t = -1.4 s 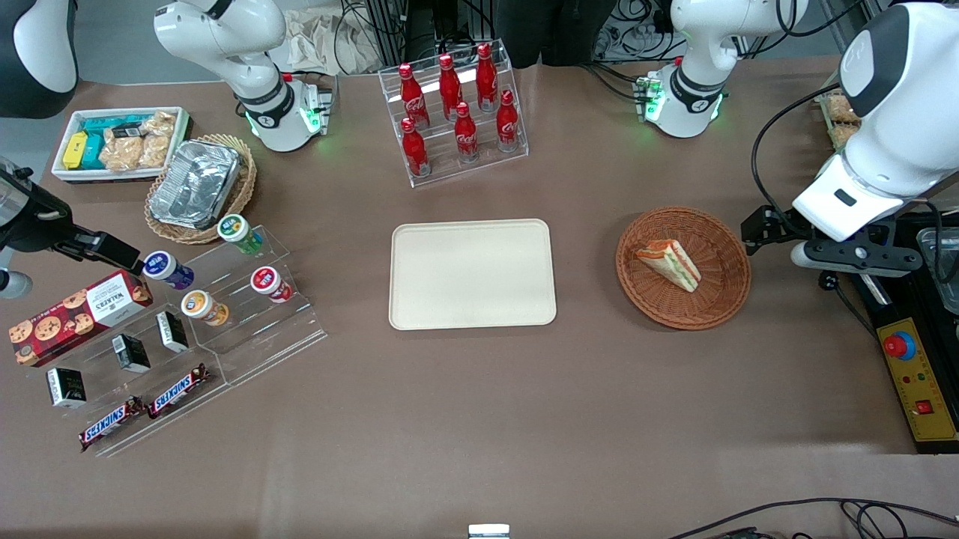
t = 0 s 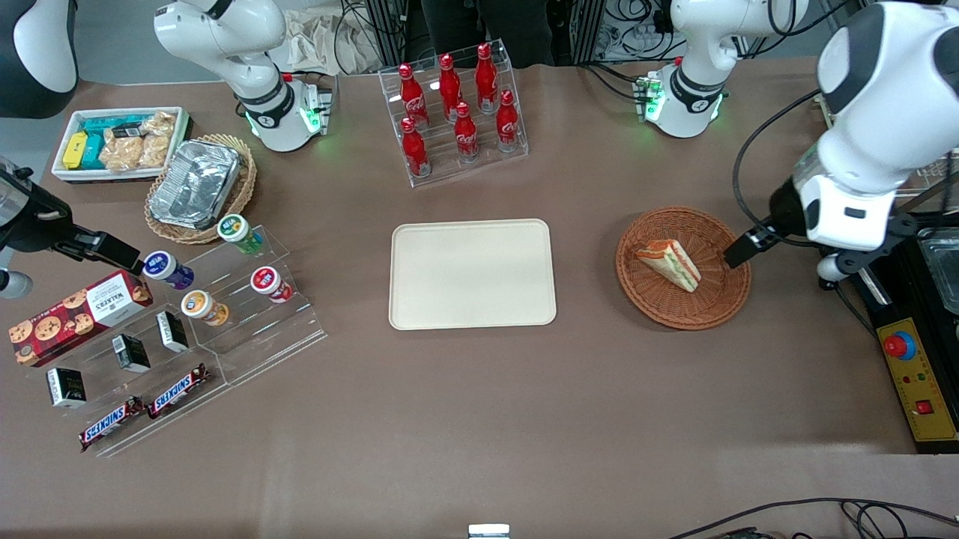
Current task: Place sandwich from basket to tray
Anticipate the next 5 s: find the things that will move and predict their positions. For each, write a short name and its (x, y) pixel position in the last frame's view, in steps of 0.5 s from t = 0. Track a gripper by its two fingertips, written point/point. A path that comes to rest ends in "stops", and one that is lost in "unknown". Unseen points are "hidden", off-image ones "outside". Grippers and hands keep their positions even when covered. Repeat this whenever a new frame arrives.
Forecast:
triangular sandwich: (670, 264) (670, 264) (670, 264) (670, 264) (670, 264) (670, 264) (670, 264) (671, 265) (682, 265) (691, 255) (652, 252)
gripper: (732, 264)/(773, 237) (693, 264)/(727, 231) (677, 271)/(705, 239) (668, 269)/(692, 237) (658, 264)/(682, 235) (655, 267)/(678, 239) (654, 272)/(675, 245) (662, 269)/(671, 257) (674, 262)/(681, 254) (695, 246)/(704, 241) (641, 223)/(651, 220)

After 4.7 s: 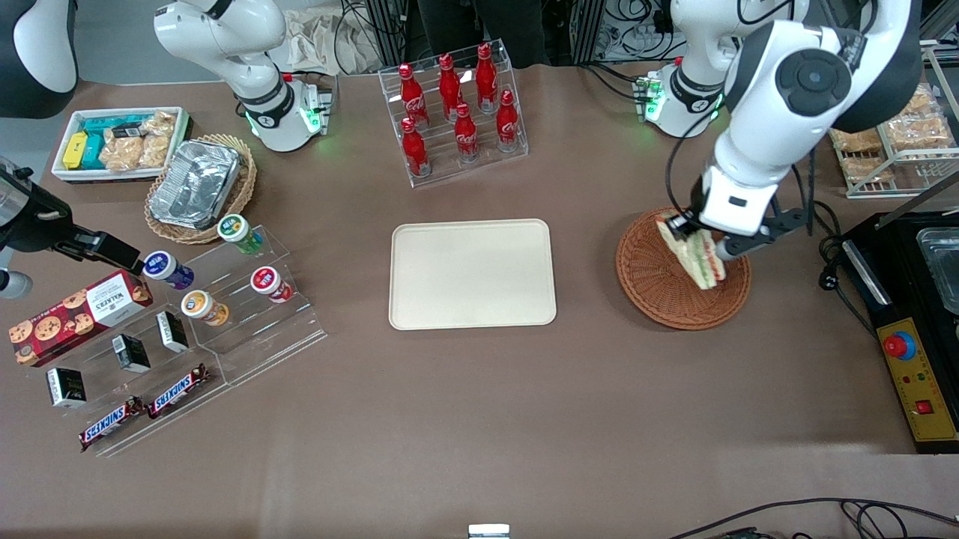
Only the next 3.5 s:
triangular sandwich: (694, 250) (629, 253) (564, 257) (535, 269) stops
gripper: (682, 238)/(691, 234) (608, 218)/(619, 216) (543, 230)/(553, 230) (523, 258)/(532, 259) (525, 259)/(533, 261) (516, 257)/(544, 262) (525, 260)/(569, 261) (634, 256)/(688, 252)

